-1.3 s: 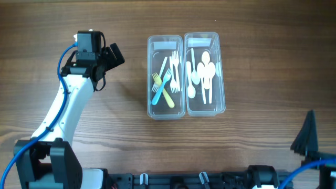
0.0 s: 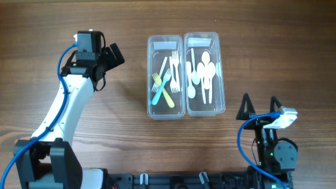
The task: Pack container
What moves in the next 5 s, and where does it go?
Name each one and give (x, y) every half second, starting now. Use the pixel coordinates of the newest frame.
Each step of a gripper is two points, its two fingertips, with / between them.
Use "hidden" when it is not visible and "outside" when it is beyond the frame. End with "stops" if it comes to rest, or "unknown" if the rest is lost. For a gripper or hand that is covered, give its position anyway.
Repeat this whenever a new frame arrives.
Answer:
robot's left gripper: (94, 64)/(117, 53) (94, 64)/(117, 53) (94, 64)/(117, 53) (94, 64)/(117, 53) (94, 64)/(117, 53) (67, 49)/(96, 37) (35, 95)/(68, 83) (46, 121)/(75, 108) (67, 111)/(92, 100) (73, 108)/(96, 98) (75, 106)/(98, 97)
robot's right gripper: (245, 94)/(270, 96) (237, 98)/(264, 95) stops

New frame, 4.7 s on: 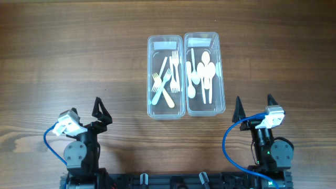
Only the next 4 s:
robot's left gripper: (75, 108)/(98, 98) (79, 103)/(104, 98) (83, 101)/(110, 100) stops

